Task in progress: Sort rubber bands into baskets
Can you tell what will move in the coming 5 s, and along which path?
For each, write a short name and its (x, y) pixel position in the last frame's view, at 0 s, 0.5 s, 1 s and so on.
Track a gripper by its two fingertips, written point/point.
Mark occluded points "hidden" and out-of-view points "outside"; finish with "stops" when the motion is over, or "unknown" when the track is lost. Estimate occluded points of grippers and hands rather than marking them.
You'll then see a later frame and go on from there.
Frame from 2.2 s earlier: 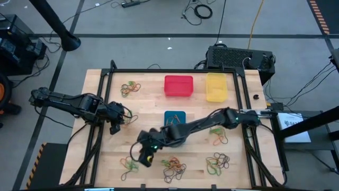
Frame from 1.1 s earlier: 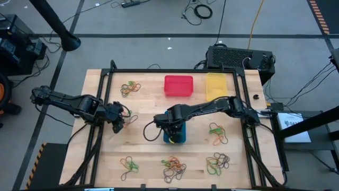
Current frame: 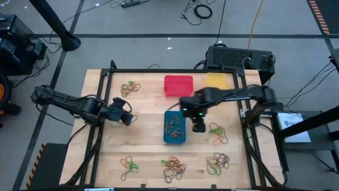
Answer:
orange rubber band: (219, 132) (219, 132) (219, 132) (219, 132) (217, 131) hidden hidden (175, 125) (175, 125) (171, 130) (169, 133)
green rubber band: (216, 129) hidden hidden (216, 129) (215, 128) (213, 126) (212, 124) stops
robot's left gripper: (131, 115)/(133, 116) (132, 117)/(134, 119) (132, 120)/(133, 122) (132, 121)/(133, 123) (132, 121)/(133, 123) (132, 121)/(133, 123) (132, 120)/(133, 123) (124, 117)/(125, 119) (122, 110)/(123, 112) (122, 111)/(123, 113) (132, 116)/(132, 118)
robot's right gripper: (197, 123)/(197, 117) (221, 125)/(225, 122) (219, 126)/(223, 123) (219, 126)/(222, 125) (219, 126)/(219, 126) (214, 116)/(214, 116) (187, 113)/(187, 113) (175, 123)/(175, 123) (175, 124)/(176, 123) (169, 124)/(171, 123) (166, 151)/(168, 150)

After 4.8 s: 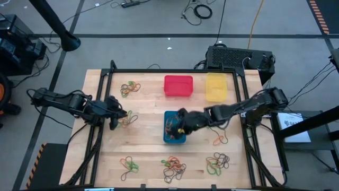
orange rubber band: (174, 162) hidden (174, 162) (174, 162) (173, 160) (174, 158) hidden hidden (173, 130) stops
robot's left gripper: (128, 113)/(128, 116) (136, 121)/(136, 124) (137, 126)/(137, 128) (137, 126)/(137, 128) (137, 126)/(137, 128) (137, 126)/(137, 128) (137, 126)/(137, 129) (138, 124)/(138, 126) (138, 119)/(139, 121) (139, 116)/(140, 118) (127, 103)/(129, 105)
robot's right gripper: (167, 135)/(169, 134) (167, 168)/(168, 166) (176, 162)/(178, 160) (176, 163)/(178, 161) (179, 161)/(179, 160) (178, 157)/(178, 157) (173, 135)/(173, 135) (173, 127)/(174, 126) (178, 124)/(181, 121) (187, 128)/(190, 124) (179, 131)/(182, 128)

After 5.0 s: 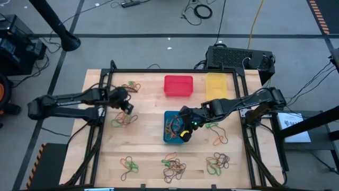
orange rubber band: (131, 88) hidden hidden hidden hidden (144, 106) (148, 110) (150, 115) stops
robot's left gripper: (127, 103)/(129, 105) (129, 89)/(131, 90) (129, 86)/(130, 88) (129, 88)/(131, 90) (131, 88)/(131, 88) (141, 101)/(141, 101) (147, 109)/(147, 109) (150, 114)/(150, 114) stops
robot's right gripper: (179, 131)/(182, 128) (178, 132)/(181, 128) (179, 135)/(181, 131) (180, 135)/(182, 132) (179, 133)/(182, 130) (173, 125)/(176, 121) (155, 108)/(157, 104) (154, 112)/(155, 108) stops

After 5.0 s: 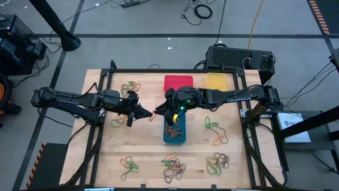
orange rubber band: (153, 115) hidden (171, 124) (171, 125) hidden hidden hidden hidden hidden hidden (175, 127)
orange rubber band: (121, 117) (121, 117) hidden hidden hidden (121, 117) (121, 117) (121, 117) hidden hidden (153, 123)
robot's left gripper: (152, 115)/(152, 115) (151, 113)/(151, 115) (133, 118)/(135, 122) (123, 115)/(127, 119) (118, 113)/(122, 116) (119, 111)/(123, 114) (119, 110)/(123, 113) (122, 113)/(123, 113) (134, 106)/(134, 107) (148, 112)/(148, 112) (150, 118)/(150, 118)
robot's right gripper: (154, 112)/(155, 109) (155, 111)/(155, 111) (176, 124)/(176, 124) (174, 122)/(174, 122) (173, 126)/(176, 122) (170, 126)/(174, 121) (170, 126)/(174, 121) (170, 126)/(174, 121) (166, 129)/(170, 124) (151, 122)/(154, 117) (148, 120)/(150, 114)

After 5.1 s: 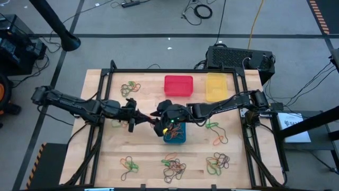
orange rubber band: (153, 123) (154, 123) hidden hidden hidden hidden hidden (172, 127) (172, 126) stops
robot's left gripper: (151, 119)/(151, 119) (152, 121)/(152, 121) (151, 121)/(151, 124) (139, 120)/(140, 125) (138, 116)/(139, 121) (138, 116)/(139, 120) (139, 118)/(140, 123) (141, 122)/(141, 128) (141, 125)/(141, 131) stops
robot's right gripper: (147, 120)/(150, 114) (148, 120)/(149, 118) (150, 121)/(150, 121) (166, 126)/(166, 126) (169, 125)/(170, 124) (169, 128)/(172, 125) (165, 149)/(166, 145) (171, 166)/(171, 161) (171, 163)/(171, 158) (173, 159)/(173, 155) (172, 159)/(173, 156)

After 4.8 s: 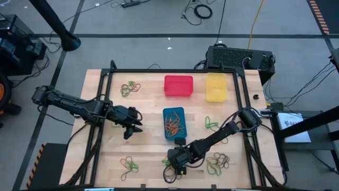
robot's right gripper: (173, 158)/(173, 156) (174, 159)/(174, 158) (171, 156)/(171, 156) (165, 139)/(165, 139) (173, 126)/(173, 125) (179, 124)/(180, 120) (199, 130)/(199, 126) (214, 140)/(215, 136) (217, 141)/(217, 137) (217, 140)/(217, 139) (204, 141)/(204, 141)

